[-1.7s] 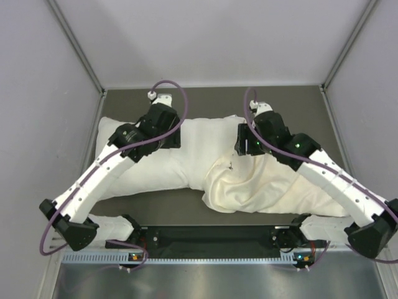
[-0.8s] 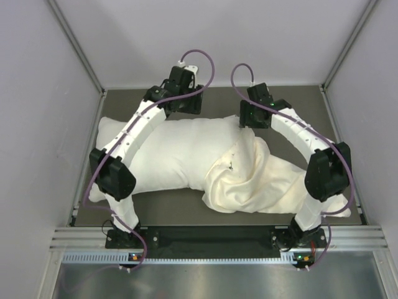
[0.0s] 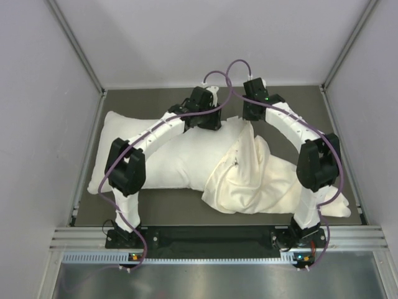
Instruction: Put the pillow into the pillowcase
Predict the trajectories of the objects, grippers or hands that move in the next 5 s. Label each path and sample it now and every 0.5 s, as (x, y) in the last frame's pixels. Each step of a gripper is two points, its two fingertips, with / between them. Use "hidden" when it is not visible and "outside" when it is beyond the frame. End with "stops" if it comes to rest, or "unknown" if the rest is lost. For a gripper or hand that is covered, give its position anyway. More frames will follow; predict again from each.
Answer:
white pillow: (175, 155) (177, 157) (176, 160) (175, 163) (175, 164) (175, 164) (175, 164) (174, 161) (174, 160) (176, 159) (187, 156)
cream pillowcase: (266, 181) (265, 179) (265, 181) (265, 184) (265, 184) (265, 184) (265, 184) (262, 182) (261, 179) (260, 178) (268, 168)
robot's left gripper: (213, 126)/(221, 127) (221, 131)/(228, 132) (215, 132)/(224, 132) (198, 120)/(211, 124) (206, 112)/(219, 120) (219, 111)/(230, 114) (225, 121)/(228, 121) (201, 135)/(205, 135) (133, 132)/(155, 126) (110, 154)/(124, 142) (147, 137)/(147, 137)
robot's right gripper: (248, 118)/(248, 118) (237, 111)/(237, 111) (221, 124)/(221, 124) (229, 120)/(229, 120) (231, 121)/(231, 121) (233, 122)/(233, 122) (235, 122)/(235, 122) (225, 118)/(225, 118) (205, 126)/(205, 126) (206, 125)/(206, 125) (204, 115)/(204, 115)

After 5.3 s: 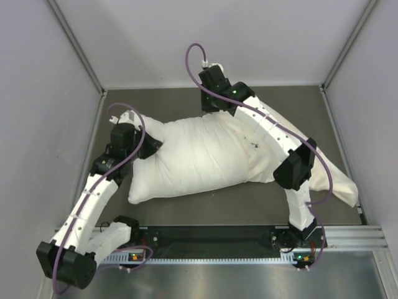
white pillow: (202, 154) (199, 156) (198, 153) (195, 151) (194, 151) (194, 151) (195, 151) (195, 151) (199, 158) stops
cream pillowcase: (281, 150) (281, 140) (277, 137) (277, 137) (277, 136) (277, 136) (276, 142) (274, 152) (281, 160) (278, 155) (277, 155)
robot's left gripper: (161, 143)/(161, 143) (156, 153)/(156, 153) (151, 154)/(152, 153) (134, 158)/(151, 149) (119, 160)/(139, 147) (120, 168)/(136, 153) (139, 158)/(142, 155) (137, 138)/(140, 135) (140, 154)/(143, 150) (130, 155)/(145, 144) (132, 159)/(148, 147)
robot's right gripper: (204, 108)/(204, 108) (201, 118)/(206, 117) (217, 118)/(236, 113) (231, 131)/(247, 125) (235, 123)/(244, 120) (238, 118)/(240, 118) (221, 121)/(221, 121) (205, 120)/(205, 120) (211, 155)/(222, 150) (220, 178)/(240, 169) (232, 187)/(251, 182)

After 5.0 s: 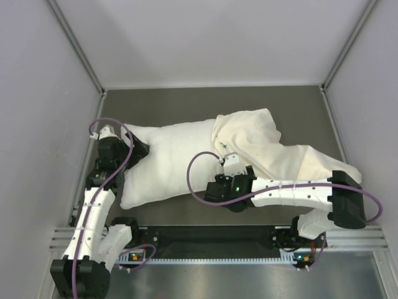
white pillow: (197, 158) (197, 158) (197, 159) (197, 157) (196, 154) (194, 150) (195, 143) (198, 136) (200, 133) stops
cream pillowcase: (277, 155) (278, 155) (278, 155) (282, 157) (284, 159) (281, 155) (279, 147) (275, 141) (274, 137) (273, 133) (272, 133)
robot's left gripper: (132, 159)/(148, 147) (132, 160)/(148, 148) (132, 162)/(148, 149) (134, 165)/(150, 152) (133, 148)/(150, 135) (140, 141)/(157, 129) (115, 112)/(136, 100) (117, 134)/(138, 123) (126, 124)/(144, 112) stops
robot's right gripper: (232, 187)/(251, 182) (240, 179)/(244, 178) (241, 181)/(241, 181) (229, 177)/(229, 177) (221, 119)/(221, 119) (236, 114)/(236, 114) (235, 105)/(235, 105) (235, 83)/(250, 83) (241, 139)/(255, 134) (249, 138)/(260, 135) (241, 138)/(258, 134)

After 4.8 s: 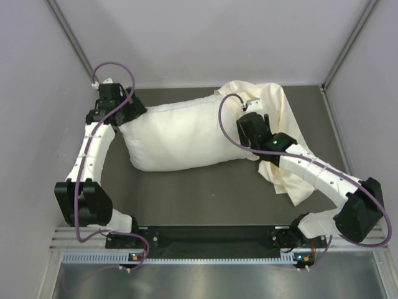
white pillow: (200, 130) (200, 130) (200, 130) (200, 133) (197, 153) (195, 162) (195, 158) (194, 155) (201, 153) (216, 146) (216, 138)
cream pillowcase: (272, 133) (271, 134) (270, 134) (264, 141) (262, 162) (260, 170) (257, 163) (255, 159) (262, 159) (271, 143) (264, 108)
robot's left gripper: (126, 121)/(144, 110) (127, 122)/(145, 110) (127, 122)/(145, 111) (129, 117)/(148, 105) (134, 122)/(153, 111) (115, 135)/(136, 124) (94, 138)/(114, 123) (109, 160)/(126, 145) (128, 161)/(140, 147) (159, 156)/(171, 144) (156, 152)/(169, 140)
robot's right gripper: (246, 136)/(260, 133) (248, 137)/(257, 135) (254, 136)/(254, 136) (201, 141)/(201, 141) (205, 131)/(214, 127) (203, 159)/(220, 150) (207, 171)/(220, 164) (215, 170)/(217, 169) (209, 174)/(209, 174) (224, 120)/(224, 120) (222, 135)/(224, 134)

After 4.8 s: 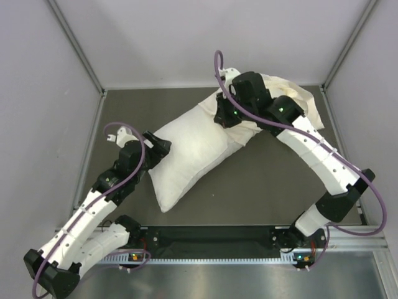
white pillow: (215, 137) (217, 141) (219, 145) (221, 149) (235, 154) (250, 150) (213, 152) (203, 172) (206, 175) (210, 176) (219, 165)
cream pillowcase: (264, 106) (266, 112) (268, 119) (270, 126) (281, 144) (293, 145) (239, 106) (229, 120) (232, 123) (235, 124) (232, 114)
robot's left gripper: (156, 155)/(169, 142) (149, 153)/(167, 140) (142, 172)/(161, 161) (153, 178)/(171, 168) (165, 175)/(181, 164) (186, 159)/(205, 151) (168, 151)/(185, 141) (152, 163)/(174, 156) (160, 157)/(183, 155) (159, 181)/(179, 177) (178, 177)/(196, 171)
robot's right gripper: (215, 119)/(215, 119) (237, 162)/(253, 157) (239, 177)/(256, 172) (250, 174)/(251, 174) (215, 188)/(215, 188) (227, 127)/(227, 127) (219, 101)/(219, 101) (233, 152)/(234, 152) (242, 168)/(258, 165) (254, 179)/(255, 179) (249, 158)/(249, 158)

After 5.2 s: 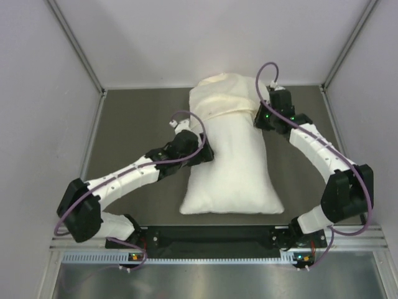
white pillow: (229, 148) (238, 146) (238, 146) (232, 142) (226, 138) (220, 133) (222, 136) (226, 128) (227, 121) (229, 113) (235, 105)
cream pillowcase: (226, 98) (221, 100) (221, 100) (209, 104) (197, 109) (185, 113) (178, 118) (180, 115) (180, 108) (179, 106) (179, 111)
robot's left gripper: (195, 159)/(214, 154) (175, 139)/(195, 134) (180, 138)/(199, 136) (197, 126)/(197, 126) (193, 136)/(193, 136) (195, 163)/(195, 163) (210, 161)/(210, 161) (213, 146)/(213, 146) (215, 135)/(215, 135) (233, 89)/(233, 89) (241, 71)/(241, 71)
robot's right gripper: (252, 123)/(253, 123) (251, 123)/(271, 127) (240, 154)/(261, 151) (232, 168)/(253, 163) (238, 159)/(238, 159) (243, 138)/(243, 138) (236, 130)/(258, 130) (267, 163)/(287, 170) (262, 163)/(263, 164) (267, 92)/(267, 92) (260, 90)/(261, 90)

